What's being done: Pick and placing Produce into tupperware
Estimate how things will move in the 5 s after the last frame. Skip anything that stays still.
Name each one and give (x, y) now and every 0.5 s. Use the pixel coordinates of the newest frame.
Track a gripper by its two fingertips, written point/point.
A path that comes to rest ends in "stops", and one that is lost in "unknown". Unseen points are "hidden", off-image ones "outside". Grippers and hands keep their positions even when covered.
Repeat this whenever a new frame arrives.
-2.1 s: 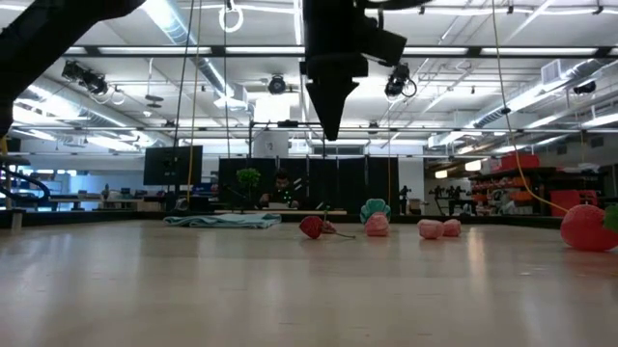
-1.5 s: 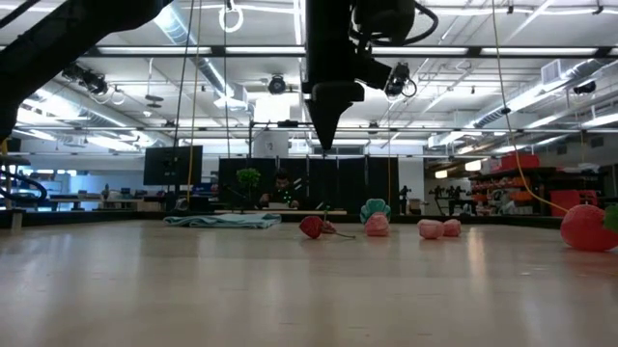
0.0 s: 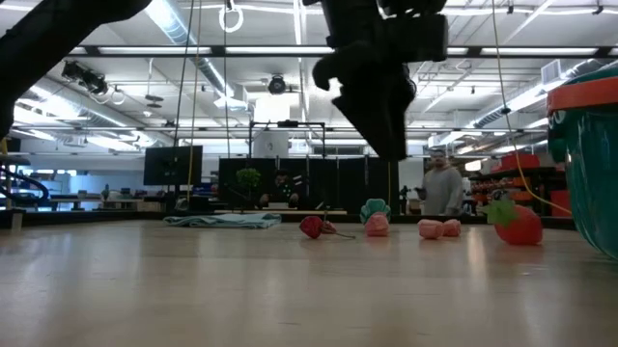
large toy strawberry: (517, 224) (517, 224) (517, 224) (517, 224) (517, 224) (517, 224) (518, 224) (502, 220) (482, 195) (537, 98) hidden
small pink toy fruit: (450, 227) (450, 227) (450, 227) (450, 227) (450, 227) (450, 227) (450, 227) (450, 227) (436, 227) (427, 227) (427, 227)
robot's left gripper: (405, 161)/(391, 164) (449, 174)/(442, 187) (460, 191)/(458, 208) (479, 180)/(477, 197) (501, 188)/(501, 200) (500, 199)/(501, 211) (502, 210)/(503, 217) (488, 204)/(488, 205) (456, 172)/(456, 172) (500, 53)/(500, 53) outside
robot's right gripper: outside (546, 81)/(537, 82) (523, 101)/(516, 99) (519, 117)/(508, 107) (535, 98)/(537, 92) (560, 54)/(563, 63) (559, 51)/(563, 61) (555, 51)/(560, 61) (541, 50)/(548, 59) (509, 43)/(519, 50) (508, 43)/(517, 49)

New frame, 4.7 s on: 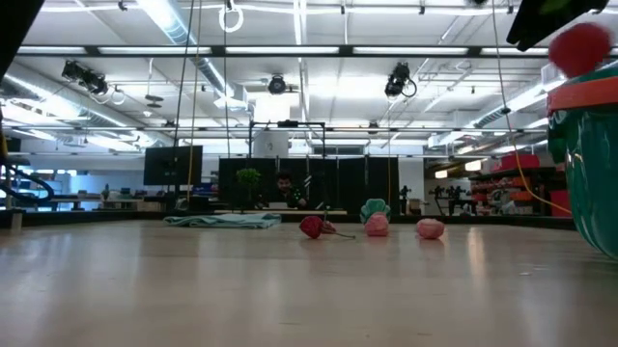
large toy strawberry: (577, 44) hidden hidden (610, 231) stops
teal container with orange rim: (601, 162) (601, 162) (601, 162) (572, 172) stops
robot's left gripper: outside outside outside outside (537, 36)/(563, 39) (331, 42)/(334, 53) (273, 55)/(280, 64) (256, 66)/(263, 76) (249, 71)/(255, 80) stops
robot's right gripper: (509, 43)/(519, 50) (508, 43)/(517, 49) (509, 43)/(517, 49) (509, 43)/(518, 49) (512, 44)/(521, 51) (491, 44)/(502, 54) (425, 132)/(439, 133) (382, 172)/(403, 179) (370, 203)/(392, 209) (363, 217)/(385, 220) (362, 220)/(382, 222)

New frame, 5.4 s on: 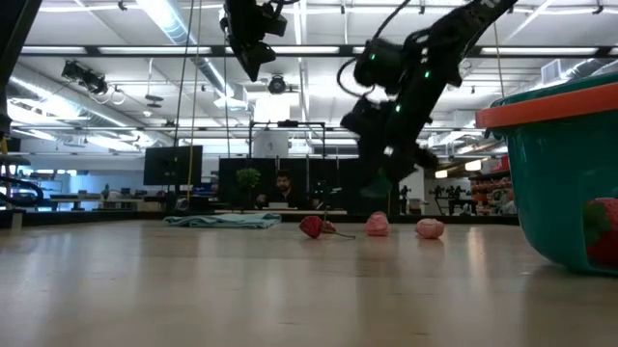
green toy vegetable: (376, 184) (519, 85) hidden hidden hidden hidden hidden hidden hidden hidden hidden
small pink toy fruit: (427, 227) (427, 227) (427, 227) (427, 227) (427, 227) (427, 227) (427, 227) (427, 227) (427, 227) (428, 224) (476, 123)
robot's left gripper: (249, 71)/(255, 80) (249, 71)/(255, 80) (249, 71)/(256, 80) (250, 71)/(257, 79) (250, 71)/(257, 79) (250, 71)/(257, 79) (251, 70)/(258, 78) (286, 82)/(289, 78) (295, 109)/(296, 102) (305, 135)/(304, 130) (304, 134)/(304, 129)
robot's right gripper: (359, 185)/(376, 191) (489, 90)/(502, 113) (588, 119)/(585, 139) (562, 200)/(556, 208) (587, 157)/(573, 180) (475, 43)/(468, 75) (411, 169)/(426, 175) (420, 210)/(435, 210) (420, 219)/(435, 217) (424, 230)/(431, 228) (466, 126)/(467, 128)

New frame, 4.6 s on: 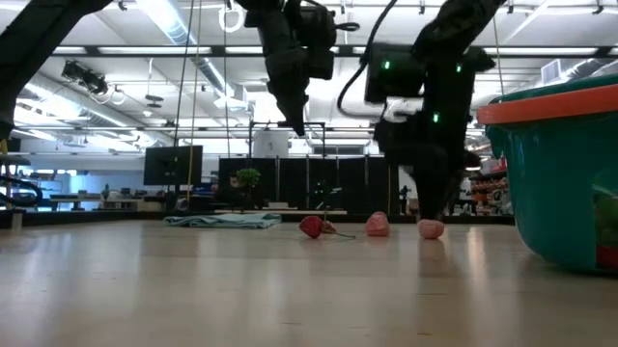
small pink toy fruit: (429, 224) (488, 98) hidden hidden hidden hidden hidden hidden hidden hidden hidden
small red toy fruit: (324, 227) (324, 227) (324, 227) (324, 227) (327, 227) (340, 226) (354, 210) (400, 141) (488, 97) (576, 53) hidden
robot's left gripper: (305, 135)/(304, 130) (307, 134)/(306, 129) (313, 180)/(308, 176) (320, 200)/(313, 197) (335, 224)/(327, 225) (338, 233)/(333, 236) (347, 233)/(347, 233) (400, 133)/(400, 133) (497, 60)/(498, 60) outside (581, 78)/(604, 71)
robot's right gripper: (426, 219)/(429, 218) (489, 101)/(490, 103) (583, 124)/(573, 129) (565, 193)/(554, 193) (539, 131)/(531, 142) (516, 91)/(512, 107) (516, 90)/(512, 106) (531, 89)/(527, 106) outside outside outside

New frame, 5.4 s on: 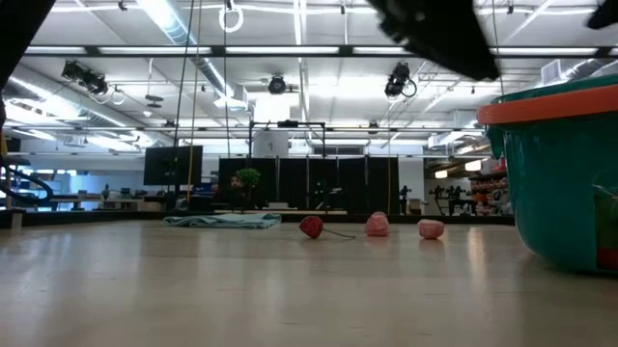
small pink toy fruit: (377, 227) (377, 227) (377, 227) (377, 227) (385, 209) (478, 56) hidden hidden hidden hidden hidden
robot's left gripper: (487, 76)/(503, 77) (373, 186)/(378, 197) (381, 208)/(389, 222) (378, 227)/(387, 239) (394, 221)/(396, 223) (453, 74)/(457, 73) outside (575, 79)/(588, 71) (554, 91)/(587, 71) (364, 117)/(362, 112) (309, 166)/(301, 173)
robot's right gripper: outside/(589, 26) (483, 30)/(488, 43) (480, 35)/(485, 47) (481, 35)/(486, 48) (481, 35)/(486, 48) (480, 41)/(485, 49) (507, 69)/(511, 74) (506, 69)/(509, 72) (506, 69)/(509, 72) (494, 65)/(498, 70) (432, 113)/(440, 117)

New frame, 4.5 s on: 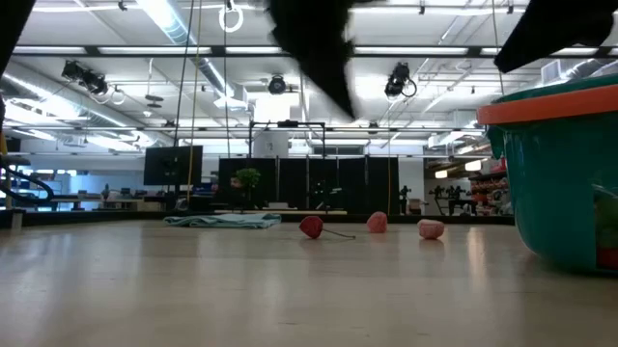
small pink toy fruit: (378, 222) (378, 222) (378, 222) (378, 222) (378, 222) (414, 175) (451, 129) hidden hidden hidden hidden
red cherry with stem: (312, 227) (312, 227) (312, 227) (312, 227) (312, 227) (312, 227) (312, 227) (312, 227) (318, 226) (335, 225) (351, 224)
robot's left gripper: (364, 117)/(362, 112) (309, 166)/(301, 173) (307, 167)/(298, 174) (307, 167)/(299, 174) (307, 167)/(301, 173) (306, 168)/(302, 173) (315, 166)/(316, 169) (328, 162)/(331, 164) (327, 174)/(326, 180) (320, 204)/(320, 215) (310, 224)/(308, 236)
robot's right gripper: (494, 65)/(498, 70) (432, 113)/(440, 117) (389, 189)/(396, 189) (380, 212)/(386, 207) (374, 228)/(383, 223) (381, 207)/(382, 206) (525, 76)/(524, 82) outside outside/(604, 169) (582, 90)/(570, 111) (577, 88)/(566, 109)

